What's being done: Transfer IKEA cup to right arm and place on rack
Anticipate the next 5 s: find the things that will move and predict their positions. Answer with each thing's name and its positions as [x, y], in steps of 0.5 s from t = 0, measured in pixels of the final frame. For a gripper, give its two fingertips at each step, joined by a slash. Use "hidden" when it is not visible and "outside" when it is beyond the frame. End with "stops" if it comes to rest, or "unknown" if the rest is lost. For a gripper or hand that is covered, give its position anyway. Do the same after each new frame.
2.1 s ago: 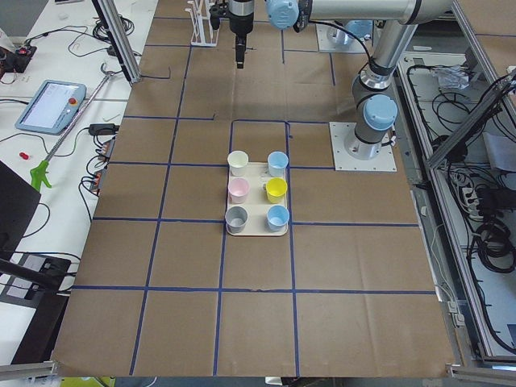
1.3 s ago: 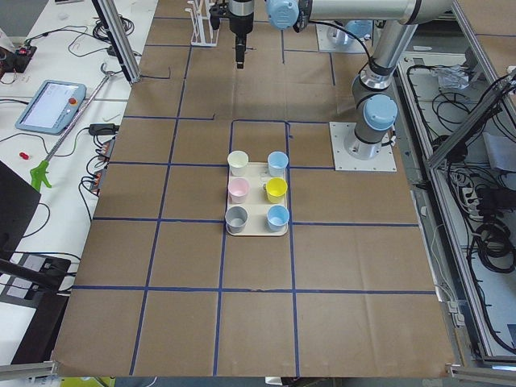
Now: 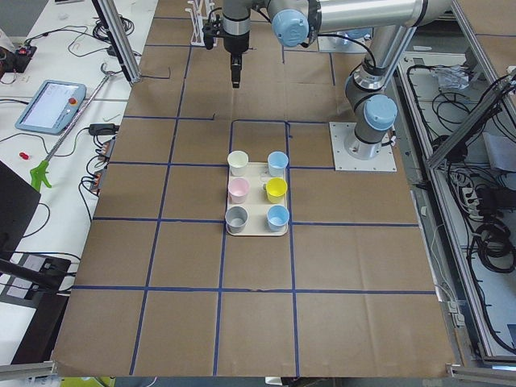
cream cup: [238, 163] [238, 163] [238, 163] [238, 163] [238, 163] [238, 163] [238, 163] [236, 160] [232, 154] [229, 149] [219, 126]
robot's left gripper: [236, 90]/[237, 72] [236, 111]/[236, 91] [233, 129]/[235, 110] [238, 147]/[239, 128] [240, 155]/[241, 136] [241, 159]/[242, 141] [243, 165]/[243, 147] [242, 163]/[242, 154] [239, 157]/[239, 157] [231, 143]/[231, 143] [224, 123]/[224, 122]
robot's right gripper: outside outside outside [254, 1]/outside [241, 8]/outside [229, 9]/[233, 2] [223, 8]/[229, 4] [211, 5]/[220, 8] outside/[215, 6] outside/[217, 9] outside/[221, 8]

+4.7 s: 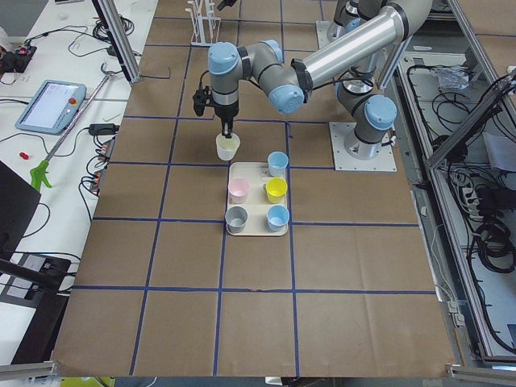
cream cup: [227, 147] [215, 116] [204, 88] [194, 67] [193, 47] [209, 34] [216, 32] [219, 30] stops
robot's left gripper: [229, 136]/[229, 136] [220, 113]/[220, 112] [205, 81]/[205, 80] [193, 59]/[194, 59] [206, 40]/[207, 40] [220, 33]/[221, 33] [229, 32]/[229, 31] stops
robot's right gripper: outside/[219, 11] outside/[221, 6] outside/[222, 6] outside/[226, 13] outside/[229, 19] [217, 3]/[229, 23] [216, 8]/[228, 28] [214, 12]/[226, 32] [212, 14]/[224, 34] [210, 19]/[222, 37] [210, 21]/[222, 39]

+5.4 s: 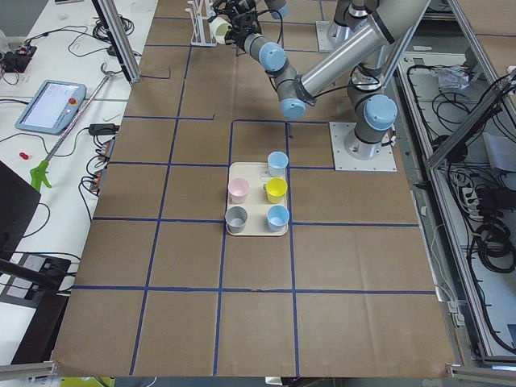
cream cup: [220, 30] [220, 30] [220, 30] [220, 30] [221, 29] [214, 22] [210, 17] hidden hidden hidden hidden
robot's left gripper: [230, 29]/[231, 29] [230, 28]/[231, 28] [230, 29]/[230, 29] [225, 32]/[233, 28] [219, 37]/[238, 27] [209, 51]/[227, 38] [196, 69]/[209, 51] [197, 74]/[204, 55] [222, 72]/[222, 53] [240, 74]/[237, 57] [247, 94]/[247, 76]
robot's right gripper: [210, 24]/[221, 39] [211, 25]/[220, 38] [211, 24]/[220, 38] [211, 24]/[220, 38] [210, 24]/[220, 38] [208, 21]/[217, 35] [196, 4]/[205, 18] outside outside outside outside

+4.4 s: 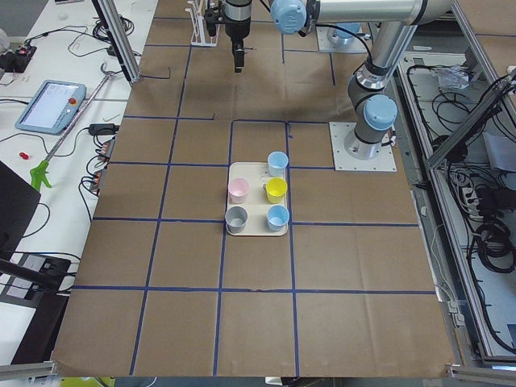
light blue cup: [277, 164] [277, 164] [277, 164] [277, 164] [277, 164] [277, 164] [277, 164] [277, 164] [277, 164] [277, 165] [267, 153]
robot's left gripper: [238, 72]/[235, 54] [244, 86]/[243, 68] [264, 120]/[264, 101] [277, 137]/[278, 117] [278, 146]/[278, 126] [281, 154]/[281, 136] [281, 161]/[281, 143] [280, 162]/[280, 145] [281, 160]/[281, 153] [279, 157]/[279, 157] [271, 148]/[271, 148]
robot's right gripper: outside outside [181, 1]/outside [184, 4]/outside outside outside outside outside outside stops

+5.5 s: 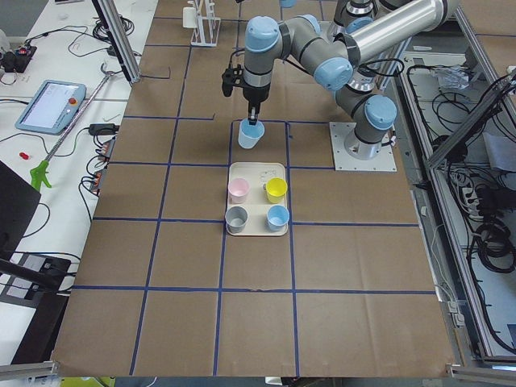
light blue cup: [251, 134] [232, 110] [205, 75] [197, 57] [195, 46] [197, 36] [212, 31] stops
robot's left gripper: [254, 126]/[254, 125] [231, 94]/[231, 94] [208, 62]/[208, 61] [196, 48]/[196, 47] [195, 34]/[196, 34] [210, 35]/[210, 35] [222, 33]/[223, 33] stops
robot's right gripper: outside outside outside outside/[226, 1] outside/[228, 9] outside/[231, 18] [221, 6]/[233, 24] [221, 9]/[233, 27] [216, 11]/[229, 30] [208, 18]/[221, 36] [202, 21]/[216, 39]

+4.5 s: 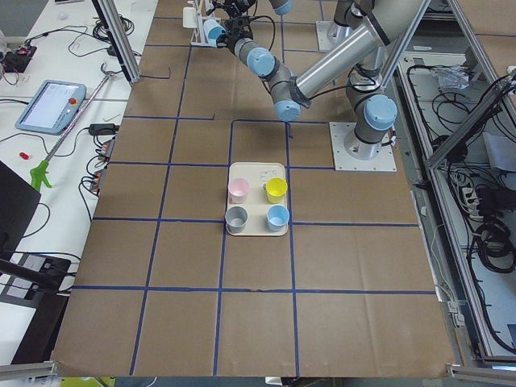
robot's left gripper: [224, 33]/[224, 33] [224, 33]/[224, 33] [224, 33]/[224, 33] [223, 33]/[224, 33] [222, 33]/[225, 32] [217, 34]/[230, 30] [209, 42]/[229, 33] [194, 61]/[212, 48] [181, 73]/[192, 54] [206, 69]/[209, 51] [230, 69]/[229, 53]
robot's right gripper: [207, 18]/[221, 37] [202, 21]/[216, 39] [202, 23]/[215, 40] [203, 24]/[215, 40] [203, 26]/[213, 39] [203, 26]/[213, 39] [203, 25]/[213, 38] [197, 18]/[206, 31] outside/[192, 5] outside outside

